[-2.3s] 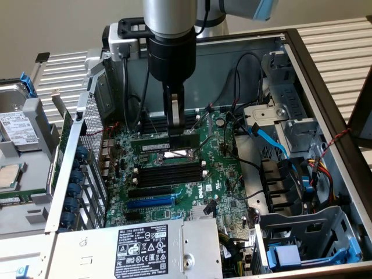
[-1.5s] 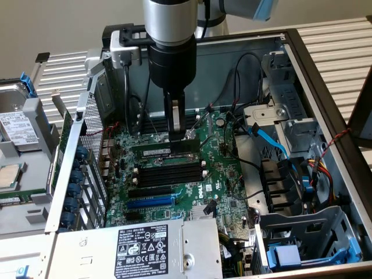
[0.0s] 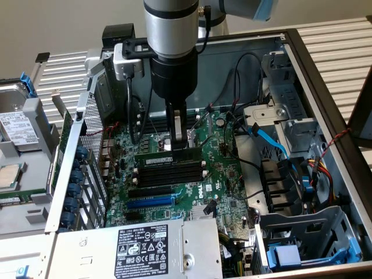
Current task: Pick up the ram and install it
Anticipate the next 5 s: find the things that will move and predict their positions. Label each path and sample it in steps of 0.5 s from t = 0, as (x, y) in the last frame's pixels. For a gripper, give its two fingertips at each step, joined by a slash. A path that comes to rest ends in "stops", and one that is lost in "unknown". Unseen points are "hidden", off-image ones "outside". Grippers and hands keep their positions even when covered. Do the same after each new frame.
green RAM stick: (168, 157) (169, 158) (169, 159) (170, 160) (170, 162) (170, 163) stops
black two-finger gripper: (179, 156)/(179, 153) (179, 157)/(179, 154) (180, 158)/(180, 155) (180, 159)/(180, 156) (180, 160)/(180, 158) (180, 162)/(180, 159) stops

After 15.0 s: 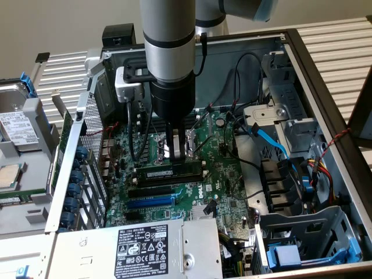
black two-finger gripper: (178, 170)/(178, 167) (178, 171)/(178, 168) (178, 171)/(178, 168) (178, 171)/(178, 169) (178, 172)/(178, 167) (178, 173)/(177, 166) (178, 174)/(177, 165) (177, 171)/(176, 162) (175, 169)/(174, 159) (173, 166)/(172, 157) (173, 166)/(171, 156)

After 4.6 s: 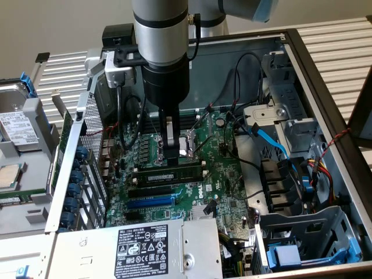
black two-finger gripper: (173, 166)/(171, 156) (173, 166)/(171, 156) (173, 165)/(172, 157) (172, 163)/(172, 159) (172, 162)/(172, 160) (172, 163)/(172, 160) (172, 164)/(172, 162) (171, 166)/(171, 164) (171, 168)/(171, 166) stops

